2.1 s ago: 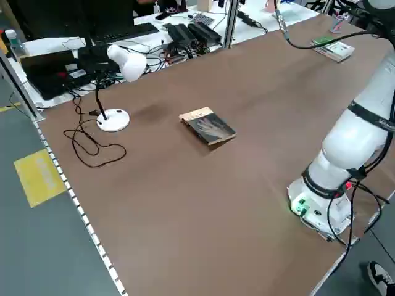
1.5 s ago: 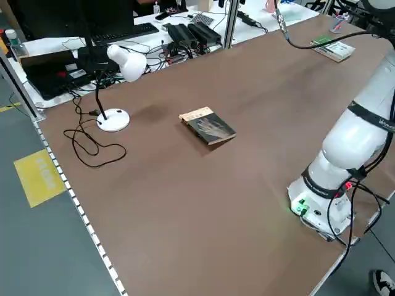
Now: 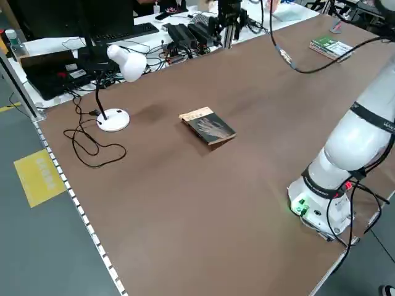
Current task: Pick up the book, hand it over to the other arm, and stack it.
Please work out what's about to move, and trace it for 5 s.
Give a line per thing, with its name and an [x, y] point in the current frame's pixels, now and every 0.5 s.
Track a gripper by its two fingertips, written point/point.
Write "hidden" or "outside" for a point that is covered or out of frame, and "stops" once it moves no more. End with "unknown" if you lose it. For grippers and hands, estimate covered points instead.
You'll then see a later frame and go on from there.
black two-finger gripper: [217, 45]/[237, 39] [218, 64]/[239, 58] [216, 80]/[237, 74] [207, 91]/[229, 88] [199, 103]/[222, 101] [194, 110]/[218, 107] [190, 116]/[213, 113] [187, 122]/[209, 118] [188, 126]/[208, 119] [190, 129]/[208, 120] [191, 130]/[207, 120]

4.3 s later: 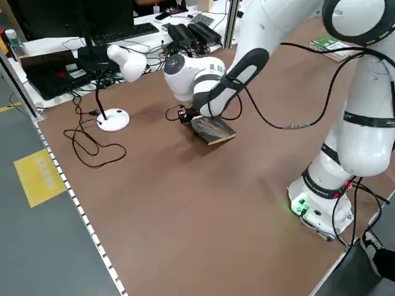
black two-finger gripper: [189, 128]/[208, 120] [191, 129]/[208, 120] [192, 131]/[207, 120] [193, 131]/[206, 119] [193, 131]/[204, 118] [193, 131]/[202, 117] [192, 131]/[201, 116] [192, 130]/[200, 115] stops

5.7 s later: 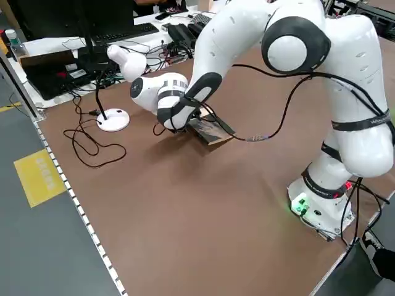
dark paperback book: [207, 126] [207, 126] [207, 126] [207, 126] [207, 126] [208, 126] [209, 126] [211, 124] [213, 120] [215, 111] [217, 102]
black two-finger gripper: [193, 128]/[199, 115] [193, 128]/[200, 115] [194, 127]/[200, 116] [195, 126]/[199, 117] [196, 124]/[198, 120] [196, 123]/[198, 120] [196, 122]/[198, 119] [197, 119]/[199, 116] [198, 113]/[200, 110] [201, 103]/[202, 100] [203, 93]/[205, 90]

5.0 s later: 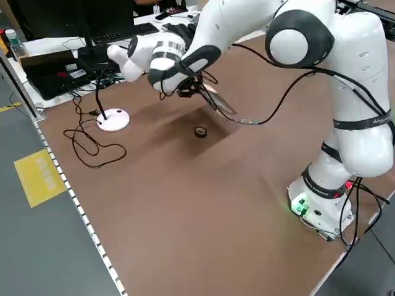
dark paperback book: [217, 102] [230, 84] [242, 66] [255, 51] [268, 39] hidden hidden hidden hidden hidden hidden
black two-finger gripper: [203, 93]/[205, 90] [215, 74]/[217, 71] [227, 56]/[229, 53] [240, 40]/[242, 37] [254, 28]/[256, 25] [268, 24]/[269, 21] [281, 20]/[283, 17] [291, 17]/[293, 14] outside outside outside

